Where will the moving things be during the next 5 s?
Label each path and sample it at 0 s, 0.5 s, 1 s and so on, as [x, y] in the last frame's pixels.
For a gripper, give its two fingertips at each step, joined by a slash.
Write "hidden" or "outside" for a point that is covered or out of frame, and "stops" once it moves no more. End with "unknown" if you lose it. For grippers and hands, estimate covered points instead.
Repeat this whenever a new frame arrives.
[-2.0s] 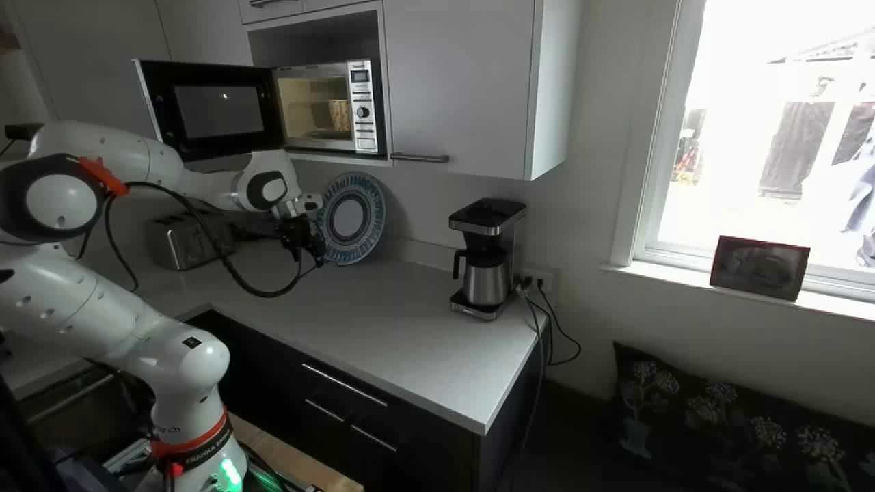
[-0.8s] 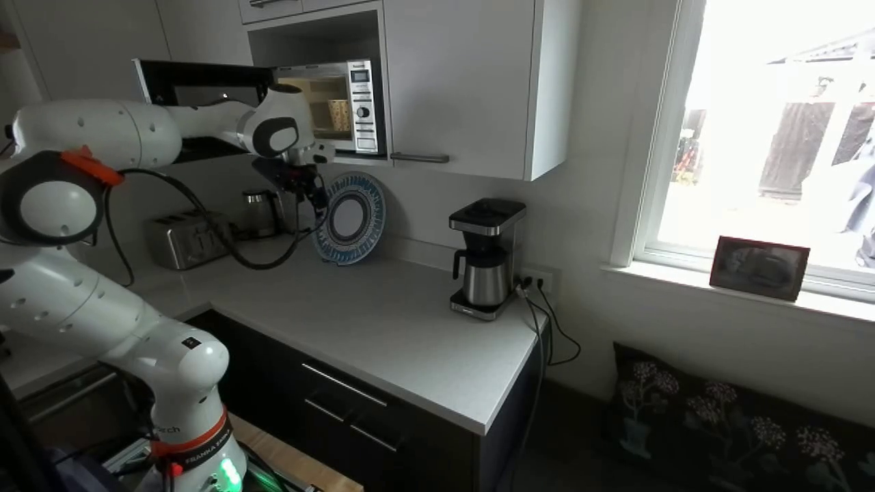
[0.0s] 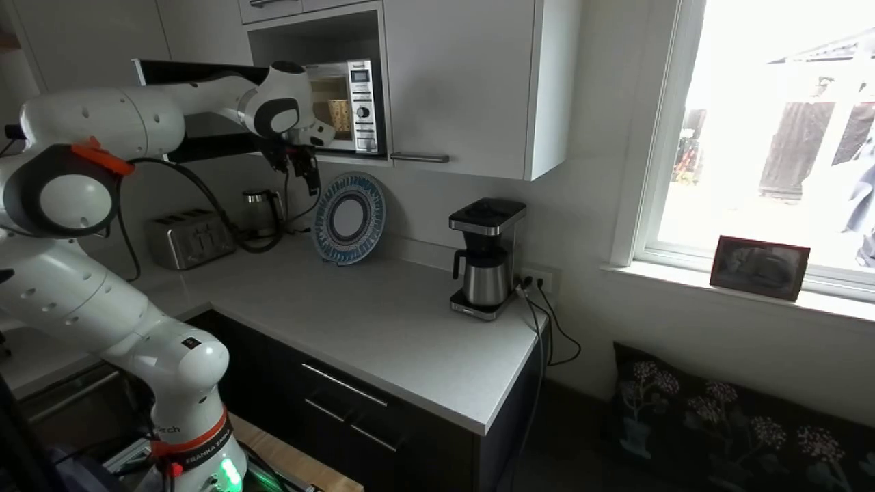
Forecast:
gripper: [315, 195]/[302, 178] [318, 165]/[306, 142] [306, 134]/[294, 107] [289, 133]/[278, 106] [290, 133]/[278, 106] [304, 139]/[292, 114] [326, 138]/[314, 113] [333, 135]/[323, 110] [340, 137]/[330, 112] stops

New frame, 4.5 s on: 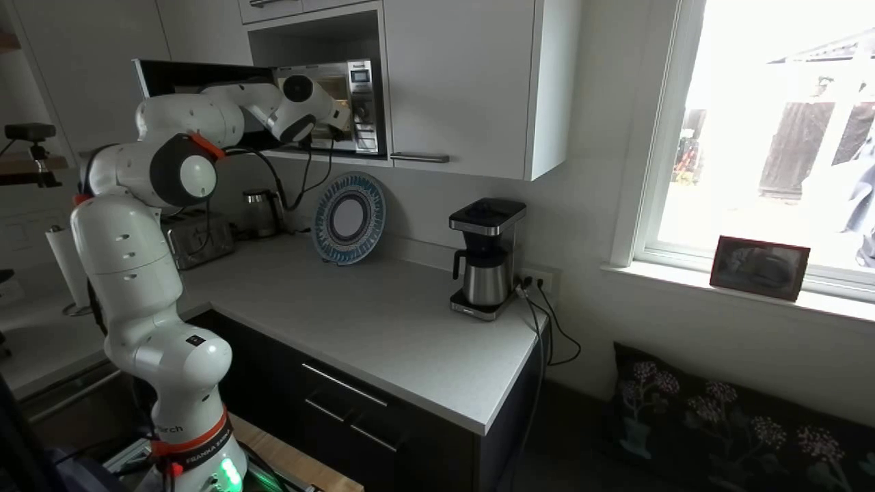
gripper: [343, 135]/[334, 111] [343, 133]/[334, 109] [342, 130]/[333, 106] [343, 133]/[336, 110] [343, 128]/[340, 117] [344, 132]/[339, 116] [343, 128]/[342, 125] [343, 127]/[343, 127] [342, 124]/[342, 124] [337, 125]/[337, 125] [333, 133]/[333, 133]

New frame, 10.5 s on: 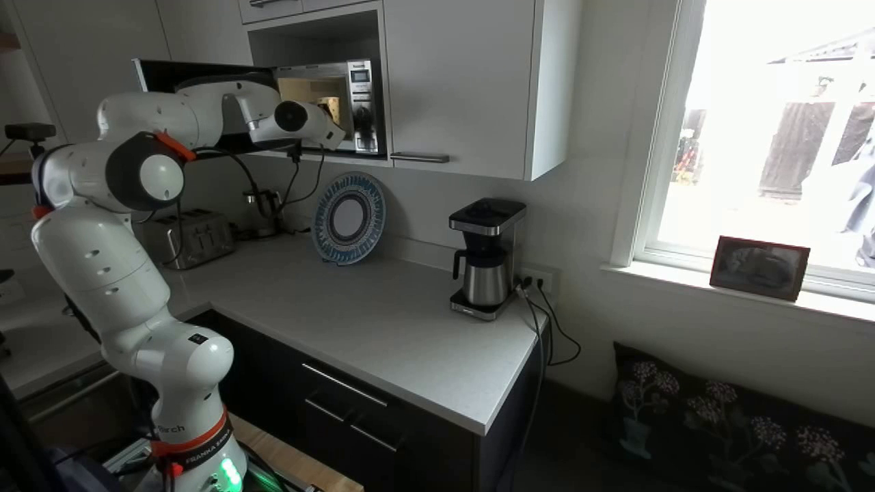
patterned paper cup: [330, 112] [327, 112] [330, 115] [330, 115] [330, 115] [330, 115] [331, 112] [331, 112] [326, 107] [317, 102] [308, 101]

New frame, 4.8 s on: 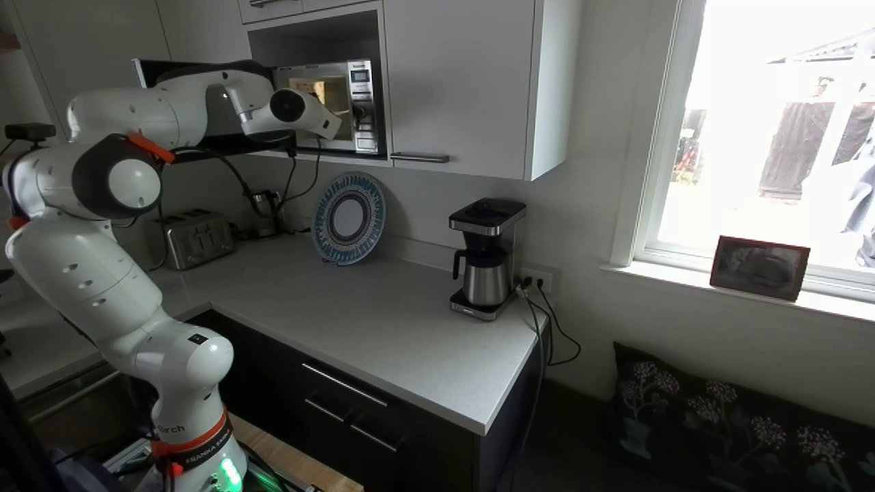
patterned paper cup: [312, 100] [301, 103] [291, 106] [283, 108] [283, 108] [283, 108] [275, 109] [264, 123] [257, 143] [254, 163] [251, 183]
small white plate: hidden hidden hidden hidden hidden hidden hidden [252, 146] [251, 161] [251, 183] [250, 205]
gripper: [325, 119]/[325, 119] [317, 121]/[317, 120] [312, 126]/[312, 126] [308, 130]/[307, 130] [308, 130]/[307, 130] [308, 131]/[308, 130] [297, 131]/[297, 131] [284, 145]/[284, 145] [279, 163]/[279, 162] [283, 185]/[283, 185] [284, 207]/[284, 207]

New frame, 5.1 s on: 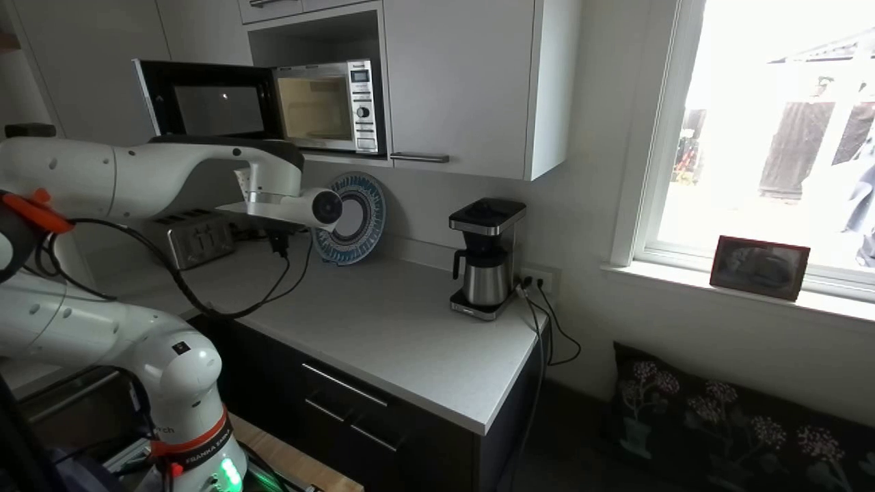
patterned paper cup: [250, 186] [251, 189] [253, 192] [250, 206] [253, 221] [258, 236] [260, 249] [263, 263] [265, 271] stops
small white plate: [250, 208] [251, 211] [253, 214] [247, 226] [252, 239] [256, 253] [260, 267] [264, 279] [267, 287] stops
gripper: [284, 209]/[284, 209] [284, 210]/[283, 210] [286, 216]/[286, 215] [283, 230]/[283, 230] [287, 243]/[287, 242] [290, 258]/[290, 257] [293, 271]/[292, 271] [295, 284]/[295, 284] [297, 291]/[297, 290] stops

